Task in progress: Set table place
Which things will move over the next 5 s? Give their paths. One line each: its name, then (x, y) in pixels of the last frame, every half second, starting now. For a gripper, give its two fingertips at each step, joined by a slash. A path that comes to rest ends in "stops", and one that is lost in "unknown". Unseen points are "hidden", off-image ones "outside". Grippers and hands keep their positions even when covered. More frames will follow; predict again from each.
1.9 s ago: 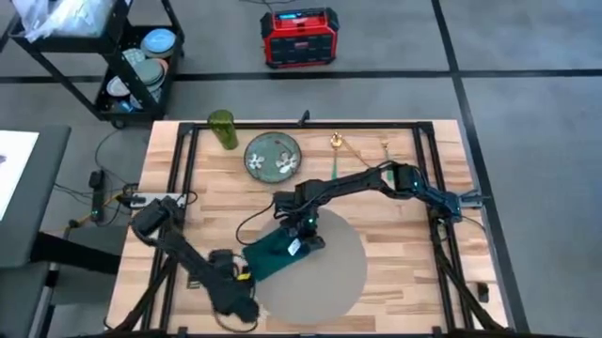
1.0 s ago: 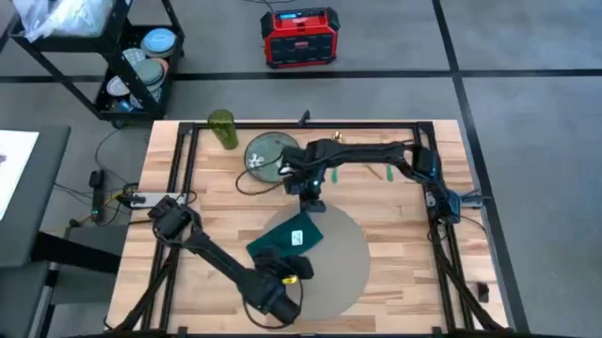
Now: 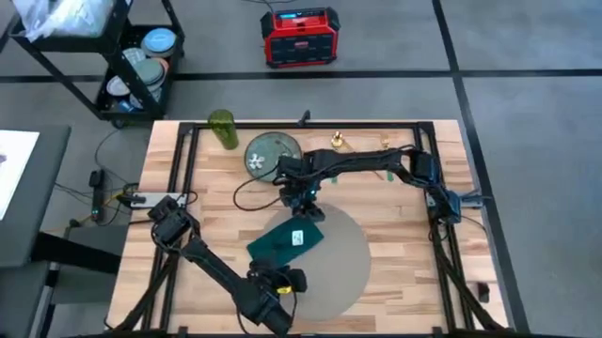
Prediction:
left gripper: (256, 263)/(274, 269) (256, 263)/(274, 269) (255, 262)/(273, 269) (255, 262)/(273, 269) (255, 261)/(273, 268) (255, 261)/(273, 268) (255, 260)/(273, 267) (256, 260)/(274, 267) (265, 237)/(284, 246) (253, 218)/(266, 233) (237, 220)/(247, 236)
right gripper: (296, 220)/(306, 221) (296, 221)/(307, 222) (295, 222)/(305, 223) (299, 226)/(304, 227) (301, 226)/(305, 227) (303, 219)/(307, 220) (302, 209)/(307, 210) (300, 197)/(308, 199) (310, 200)/(318, 201) (309, 200)/(316, 200) (297, 193)/(306, 194)

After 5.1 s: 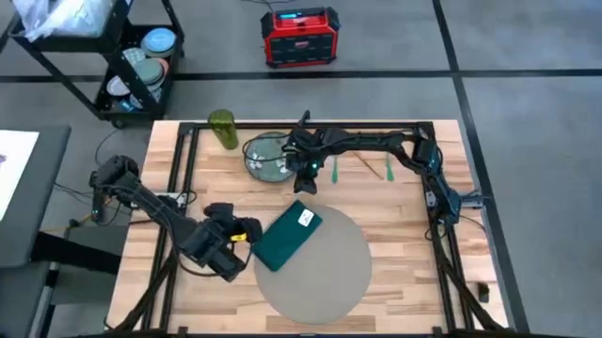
dark green cloth napkin: (286, 235) (286, 236) (286, 239) (286, 239) (287, 229) (285, 226) (284, 242) (286, 257) (299, 270) (284, 257) (278, 268)
left gripper: (234, 221)/(244, 238) (234, 221)/(244, 238) (234, 220)/(243, 237) (233, 220)/(243, 237) (233, 220)/(243, 237) (235, 222)/(244, 239) (229, 234)/(237, 251) (224, 250)/(231, 267) (229, 271)/(238, 287) (235, 272)/(245, 287) (229, 278)/(238, 294)
right gripper: (294, 192)/(304, 192) (298, 202)/(307, 203) (298, 210)/(303, 211) (298, 211)/(301, 212) (298, 198)/(301, 199) (294, 198)/(298, 199) (295, 228)/(299, 229) (300, 248)/(304, 249) (308, 251)/(312, 252) (296, 237)/(299, 238) (295, 248)/(298, 249)

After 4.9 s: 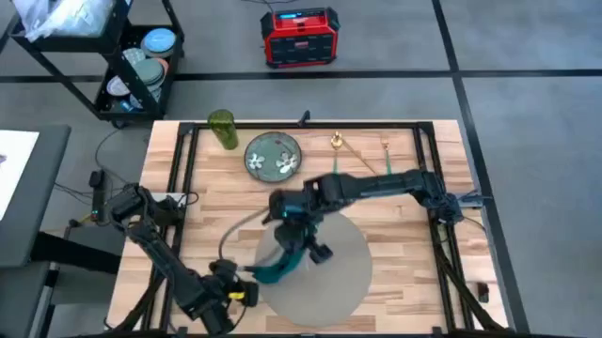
dark green cloth napkin: (280, 263) (267, 288) (246, 293) (235, 269) (233, 251) (235, 245) (235, 244) (235, 244) (235, 244) (235, 244) (240, 248)
left gripper: (233, 273)/(243, 289) (211, 297)/(218, 314) (209, 297)/(216, 314) (207, 290)/(219, 305) (208, 281)/(224, 293) (216, 276)/(236, 283) (221, 263)/(241, 272) (233, 253)/(252, 265) (236, 253)/(253, 266) (233, 253)/(247, 268) (237, 256)/(247, 269)
right gripper: (300, 246)/(304, 247) (273, 255)/(277, 256) (251, 261)/(255, 262) (248, 242)/(252, 243) (245, 223)/(250, 224) (248, 208)/(255, 209) (270, 199)/(277, 198) (279, 181)/(286, 179) (289, 143)/(296, 142) (295, 127)/(302, 127) (307, 116)/(313, 118)

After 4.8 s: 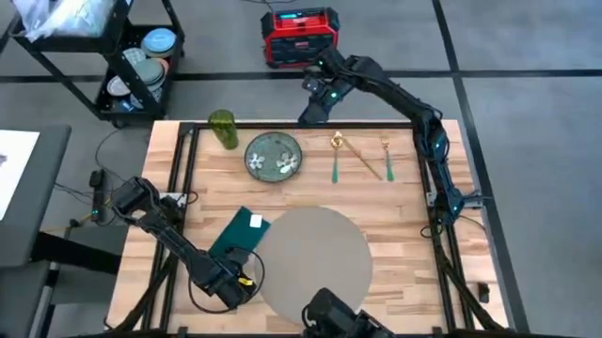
dark green cloth napkin: (235, 244) (248, 253) (260, 261) (282, 242) (306, 216) (300, 209) (287, 208) (273, 207) (267, 234) (260, 266) (257, 283)
left gripper: (230, 253)/(243, 269) (247, 259)/(254, 269) (263, 265)/(266, 270) (283, 243)/(285, 247) (304, 213)/(306, 217) (296, 208)/(298, 212) (280, 209)/(282, 213) (264, 210)/(266, 214) (257, 241)/(259, 244) (249, 273)/(250, 277) (242, 288)/(241, 295)
right gripper: (298, 122)/(305, 123) (321, 107)/(326, 111) (343, 92)/(348, 100) (357, 93)/(360, 102) (368, 98)/(370, 107) (369, 107)/(373, 116) (369, 118)/(373, 127) (369, 129)/(373, 138) (368, 140)/(373, 150) (366, 150)/(372, 160) (354, 169)/(360, 179)

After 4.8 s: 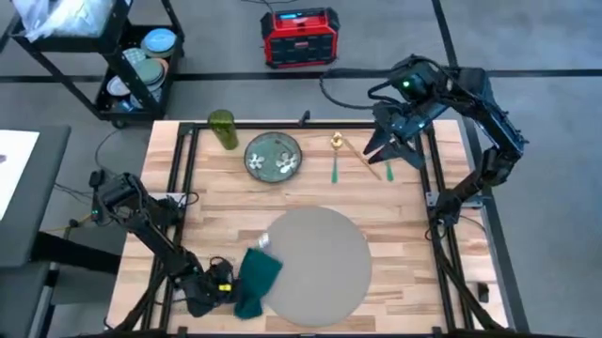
dark green cloth napkin: (257, 283) (257, 284) (257, 285) (257, 285) (257, 285) (257, 286) (256, 286) (259, 284) (280, 278) (290, 260) (286, 266)
left gripper: (242, 289)/(242, 294) (241, 287)/(241, 297) (241, 284)/(240, 300) (233, 286)/(231, 302) (225, 287)/(222, 304) (220, 288)/(216, 305) (220, 288)/(216, 305) (220, 287)/(216, 304) stops
right gripper: (363, 153)/(369, 162) (340, 193)/(347, 203) (316, 234)/(325, 244) (299, 242)/(308, 252) (283, 250)/(291, 261) (272, 258)/(279, 267) (271, 264)/(276, 271) (276, 263)/(279, 266) (285, 250)/(288, 252) (287, 229)/(290, 231) (283, 233)/(287, 235)

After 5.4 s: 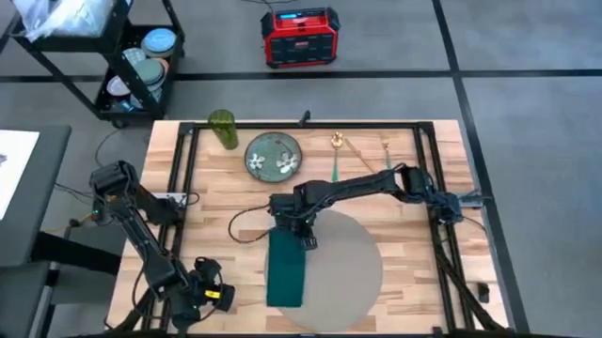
dark green cloth napkin: (286, 268) (286, 268) (283, 262) (281, 256) (278, 252) (278, 252) (278, 252) (278, 252) (278, 252) (276, 250) (273, 248)
round grey placemat: (324, 270) (324, 270) (320, 261) (317, 252) (314, 245) stops
left gripper: (220, 283)/(216, 300) (222, 280)/(219, 297) (225, 271)/(224, 288) (228, 262)/(229, 280) (234, 250)/(237, 268) (249, 248)/(249, 265) (262, 246)/(259, 263) (266, 249)/(261, 265) (268, 254)/(264, 265) (267, 254)/(265, 260) (265, 252)/(263, 255)
right gripper: (284, 232)/(290, 235) (298, 217)/(307, 220) (296, 209)/(303, 211) (293, 201)/(299, 202) (290, 187)/(294, 188) (315, 161)/(320, 162) (341, 136)/(346, 136) (368, 120)/(372, 121) (378, 115)/(383, 116) stops

